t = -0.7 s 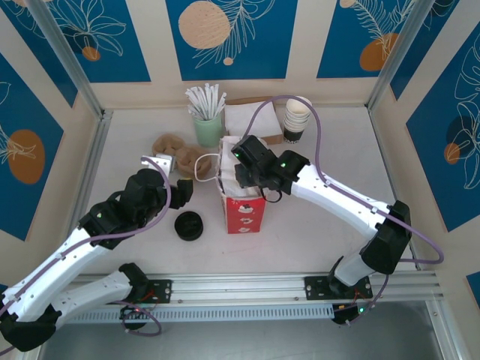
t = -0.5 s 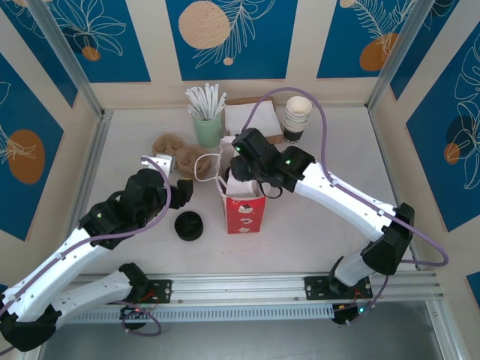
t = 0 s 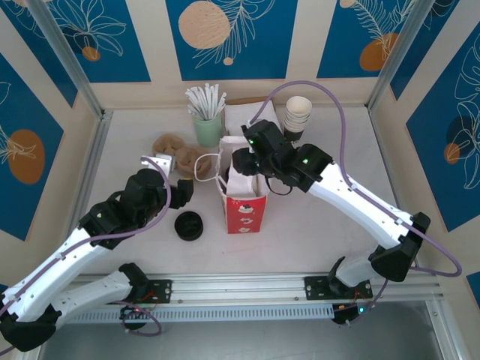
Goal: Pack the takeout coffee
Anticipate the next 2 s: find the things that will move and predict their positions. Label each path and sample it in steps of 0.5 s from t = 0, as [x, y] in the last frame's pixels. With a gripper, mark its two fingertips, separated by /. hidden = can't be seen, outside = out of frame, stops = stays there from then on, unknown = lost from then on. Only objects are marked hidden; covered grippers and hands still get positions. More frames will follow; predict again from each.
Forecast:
robot's left gripper: [165, 176]/[188, 180] [154, 164]/[187, 169] [125, 185]/[155, 181] [127, 185]/[154, 180] [139, 175]/[165, 174]
robot's right gripper: [238, 158]/[248, 156] [276, 135]/[290, 134] [308, 173]/[335, 178] [310, 176]/[335, 178] [303, 169]/[327, 169]

